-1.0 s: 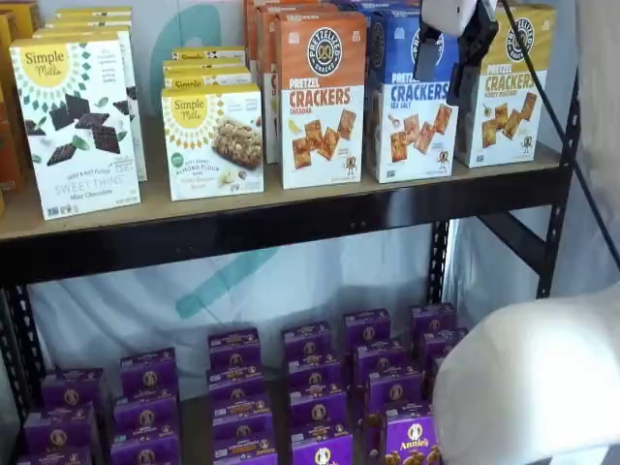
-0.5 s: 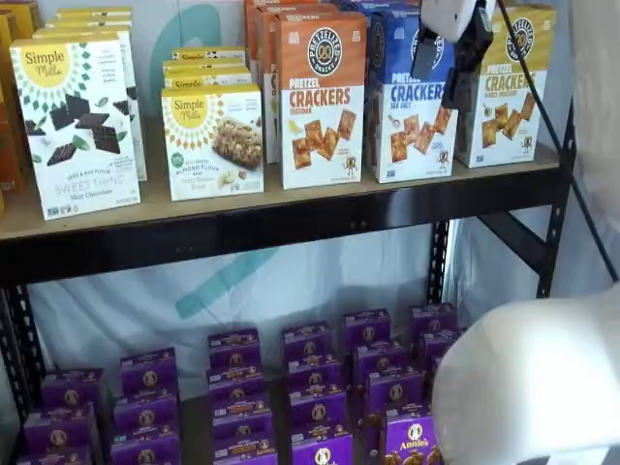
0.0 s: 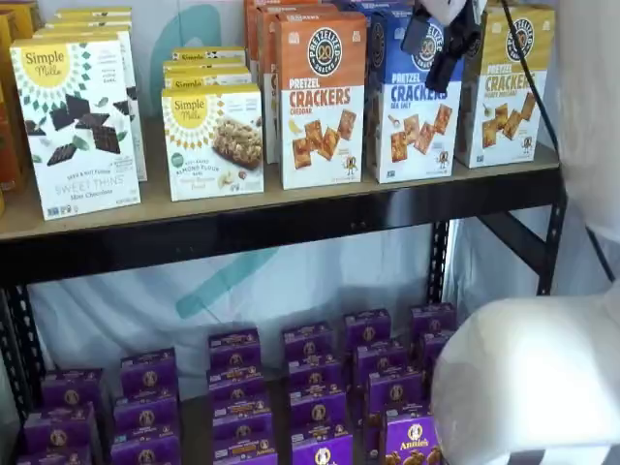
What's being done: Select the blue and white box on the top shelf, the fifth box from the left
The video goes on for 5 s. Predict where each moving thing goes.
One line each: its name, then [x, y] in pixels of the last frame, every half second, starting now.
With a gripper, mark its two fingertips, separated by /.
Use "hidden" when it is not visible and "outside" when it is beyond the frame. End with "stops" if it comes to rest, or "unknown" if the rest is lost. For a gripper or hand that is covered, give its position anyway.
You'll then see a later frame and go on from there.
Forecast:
black two-finger gripper: [410, 51]/[435, 89] [405, 26]/[428, 62] [402, 4]/[421, 36] [397, 0]/[413, 26] [395, 0]/[410, 31] [394, 0]/[409, 32] [396, 3]/[410, 35] [398, 7]/[414, 39] [403, 14]/[419, 46] [406, 20]/[424, 50] [408, 24]/[425, 53]

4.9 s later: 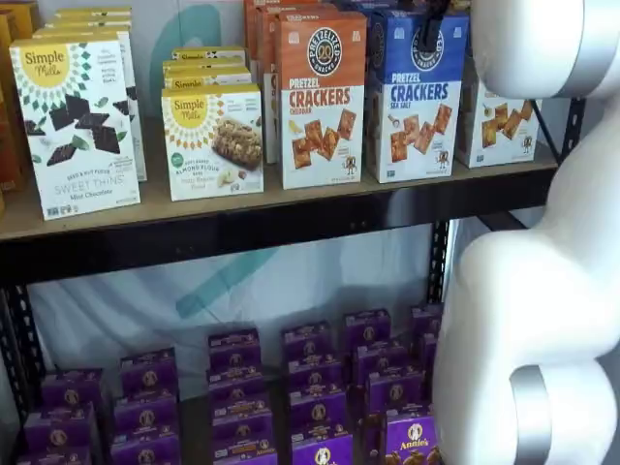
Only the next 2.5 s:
blue and white pretzel crackers box: [415, 96] [415, 96] [415, 96] [418, 96] [425, 94] [432, 92]
black two-finger gripper: [408, 23]/[425, 52] [408, 28]/[424, 56] [410, 40]/[421, 58] [413, 46]/[421, 58] [420, 43]/[429, 55] [426, 41]/[436, 52]

